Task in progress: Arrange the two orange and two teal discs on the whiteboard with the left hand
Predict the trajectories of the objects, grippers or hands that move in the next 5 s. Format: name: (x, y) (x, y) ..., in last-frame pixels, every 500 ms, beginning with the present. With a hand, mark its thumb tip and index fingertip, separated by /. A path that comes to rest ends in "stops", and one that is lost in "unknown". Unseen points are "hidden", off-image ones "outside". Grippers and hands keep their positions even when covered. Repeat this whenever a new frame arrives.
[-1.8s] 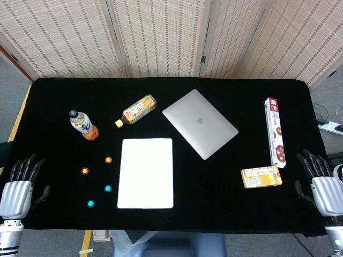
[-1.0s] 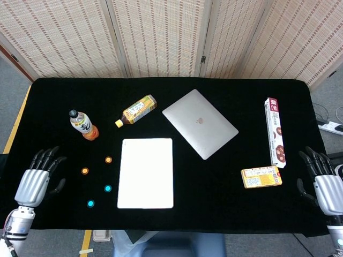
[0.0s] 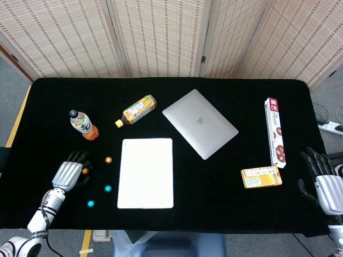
orange disc: (85, 171) (85, 171) (85, 171) (85, 170) (101, 169) (123, 168) (133, 168) stops
orange disc: (108, 160) (108, 160) (108, 160) (108, 160) hidden (108, 160) hidden (108, 160) (108, 160) (109, 160) (123, 161)
left robot hand: (88, 177)/(91, 168) (86, 176)/(88, 167) (85, 176)/(86, 167) (85, 175)/(87, 167) (101, 173)/(104, 165) (122, 173)/(126, 164) (125, 170)/(131, 160) (114, 167)/(119, 156) (108, 165)/(111, 156) (108, 164)/(111, 156) (122, 166)/(126, 158)

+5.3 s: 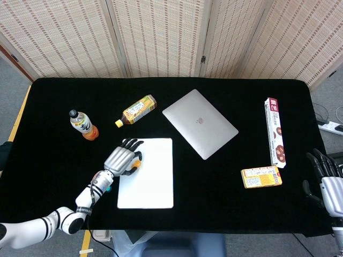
orange disc: (137, 163) (146, 168) stops
teal disc: (108, 188) hidden hidden (108, 188) (108, 188) (108, 188) (108, 188) (108, 187) (119, 185) (136, 186) (138, 187)
left robot hand: (136, 168)/(140, 160) (144, 172)/(149, 162) (141, 171)/(148, 159) (124, 173)/(131, 161) (107, 187)/(113, 177) (105, 194)/(110, 185) (105, 193)/(109, 184) (106, 192)/(110, 183) (117, 189)/(122, 181) (134, 191)/(140, 181) (130, 190)/(138, 178)

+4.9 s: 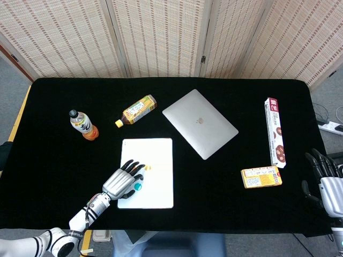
teal disc: hidden hidden (91, 203) (91, 203) (91, 203) (91, 203) (106, 194) (133, 187) (147, 187) (151, 188) (151, 188)
left robot hand: (134, 191)/(142, 179) (115, 191)/(122, 179) (98, 201)/(104, 190) (91, 208)/(96, 197) (89, 209)/(93, 199) (89, 208)/(93, 199) (103, 199)/(108, 190) (131, 192)/(137, 183) (145, 192)/(151, 183) (148, 191)/(154, 182) (134, 183)/(142, 168)
right robot hand: (304, 181)/(306, 154) (302, 180)/(304, 153) (298, 179)/(299, 151) (297, 179)/(298, 151) (297, 179)/(298, 151) (297, 179)/(298, 151) (299, 179)/(300, 152) (301, 179)/(303, 153) stops

